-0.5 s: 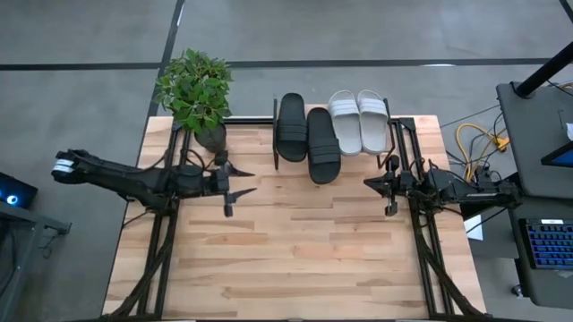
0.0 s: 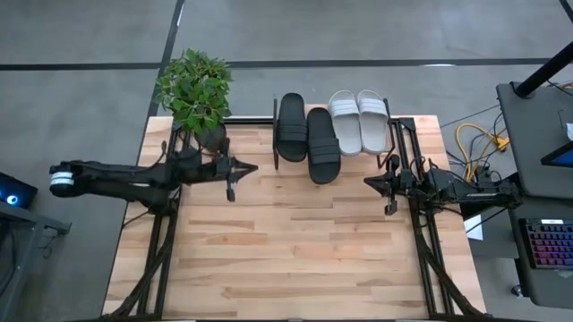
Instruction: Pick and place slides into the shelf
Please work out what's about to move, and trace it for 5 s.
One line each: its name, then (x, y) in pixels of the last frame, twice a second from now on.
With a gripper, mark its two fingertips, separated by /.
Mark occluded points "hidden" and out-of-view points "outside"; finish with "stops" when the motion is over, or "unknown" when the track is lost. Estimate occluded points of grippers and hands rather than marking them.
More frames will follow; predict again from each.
robot's left gripper: (258, 169)/(258, 169) (238, 170)/(238, 170) (227, 176)/(227, 176) (229, 187)/(229, 187) (223, 190)/(223, 190) (223, 195)/(223, 195) (222, 199)/(222, 199) stops

